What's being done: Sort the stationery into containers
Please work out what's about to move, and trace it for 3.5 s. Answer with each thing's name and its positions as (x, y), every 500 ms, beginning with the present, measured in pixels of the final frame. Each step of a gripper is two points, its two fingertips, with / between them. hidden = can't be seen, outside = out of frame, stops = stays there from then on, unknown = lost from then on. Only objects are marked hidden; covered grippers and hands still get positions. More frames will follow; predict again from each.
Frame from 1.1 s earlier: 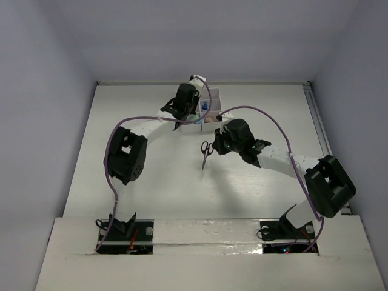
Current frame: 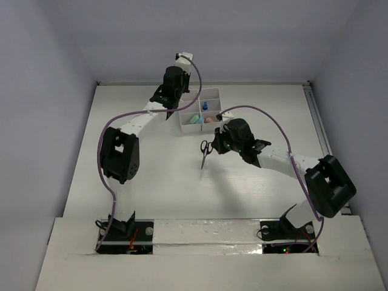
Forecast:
black-handled scissors: (206, 152) (198, 133) (193, 109) (193, 97) (193, 94) (187, 105) (185, 110) (185, 110)
robot's left gripper: (184, 77)/(186, 78) (179, 80)/(190, 83) (157, 82)/(176, 80) (149, 86)/(167, 80) (149, 87)/(168, 80) (149, 87)/(169, 79) (147, 81)/(167, 74) (121, 94)/(142, 90)
robot's right gripper: (211, 145)/(211, 145) (205, 125)/(205, 125) (201, 98)/(201, 98) (202, 91)/(202, 91) (202, 89)/(202, 89) (195, 95)/(202, 93) (203, 84)/(223, 80) (284, 80)/(309, 85)

